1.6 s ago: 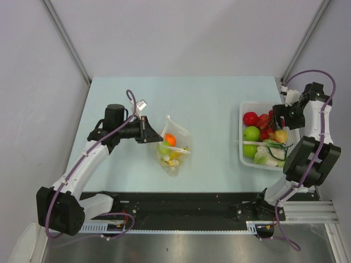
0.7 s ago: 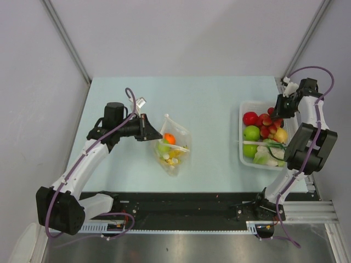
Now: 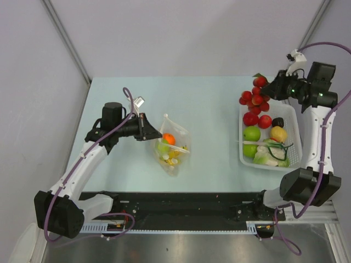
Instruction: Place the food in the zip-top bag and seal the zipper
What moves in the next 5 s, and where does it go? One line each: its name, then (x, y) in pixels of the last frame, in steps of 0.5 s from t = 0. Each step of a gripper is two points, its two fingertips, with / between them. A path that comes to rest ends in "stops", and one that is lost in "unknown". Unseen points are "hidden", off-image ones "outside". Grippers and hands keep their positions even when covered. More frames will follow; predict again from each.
clear dotted zip-top bag: (172, 146) (172, 146) (172, 147) (172, 149) (171, 151) (167, 152) (167, 152) (167, 152) (167, 152) (169, 143) (171, 146)
bunch of red lychees: (256, 96) (209, 114) (177, 130) (176, 143) (173, 149) (167, 149) (167, 149) (167, 148) (167, 148) (168, 143) (169, 147)
robot's left gripper: (162, 135)/(162, 135) (162, 135)/(162, 135) (161, 134)/(161, 134) (160, 134)/(160, 134) (159, 135)/(159, 135) (155, 135)/(155, 135) (155, 135)/(155, 135) (155, 135)/(155, 135) (155, 135)/(155, 135) (153, 128)/(153, 128) (156, 140)/(156, 140)
robot's right gripper: (261, 90)/(262, 90) (201, 95)/(202, 95) (179, 125)/(179, 125) (179, 140)/(180, 139) (168, 140)/(168, 139) (165, 146)/(168, 139) (191, 124)/(195, 119) (182, 137)/(184, 135) (177, 142)/(178, 141) (177, 129)/(177, 129) (179, 130)/(179, 130)

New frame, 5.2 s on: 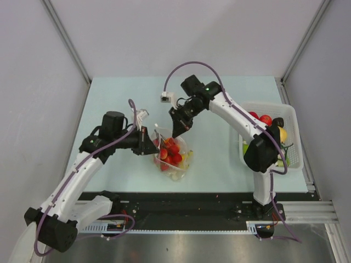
bunch of red lychees: (168, 154) (169, 153) (170, 153) (171, 153) (175, 160) (174, 160) (172, 157) (171, 155) stops
robot's left gripper: (159, 150)/(159, 150) (152, 136)/(156, 156) (175, 148)/(171, 167) (180, 159)/(180, 159) (181, 154)/(181, 154) (146, 130)/(153, 144) (138, 141)/(143, 155) (150, 140)/(155, 153) (154, 144)/(154, 144) (153, 142)/(155, 149) (155, 144)/(155, 144)
robot's right gripper: (173, 137)/(173, 137) (171, 131)/(171, 131) (170, 133)/(170, 133) (170, 134)/(170, 134) (167, 134)/(167, 134) (166, 136)/(166, 136) (160, 134)/(160, 134) stops

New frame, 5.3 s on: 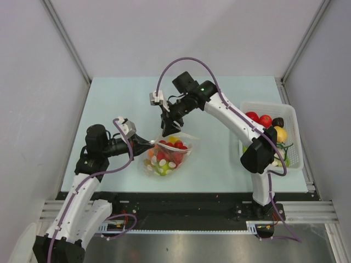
robot's left gripper: (154, 145)/(154, 145) (154, 145)/(154, 145) (153, 145)/(153, 145) (153, 144)/(153, 144) (152, 144)/(152, 144) (147, 142)/(147, 142) (145, 130)/(151, 144) (155, 133)/(158, 146) (158, 143)/(158, 143) (153, 146)/(153, 146) (154, 146)/(154, 146)
robot's right gripper: (163, 136)/(162, 128) (161, 139)/(157, 122) (152, 143)/(149, 133) (150, 144)/(149, 140) (152, 141)/(152, 141) (167, 137)/(167, 137) (169, 137)/(169, 137) (166, 141)/(166, 141) (168, 141)/(168, 141) (194, 139)/(194, 139) (201, 138)/(201, 138)

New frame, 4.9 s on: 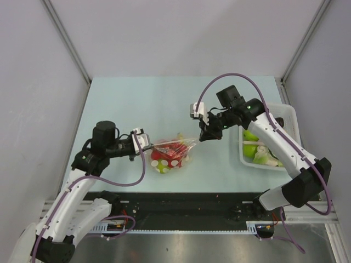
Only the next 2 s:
clear dotted zip-top bag: (171, 154) (176, 153) (179, 142) (177, 134) (175, 132)
bunch of red lychees: (169, 153) (175, 150) (177, 134) (178, 127) (178, 123)
robot's left gripper: (153, 146)/(153, 146) (159, 141)/(159, 141) (163, 117)/(165, 120) (137, 91)/(151, 99) unknown
robot's right gripper: (201, 138)/(201, 138) (206, 133)/(206, 133) (204, 117)/(205, 116) (212, 101)/(224, 93) unknown

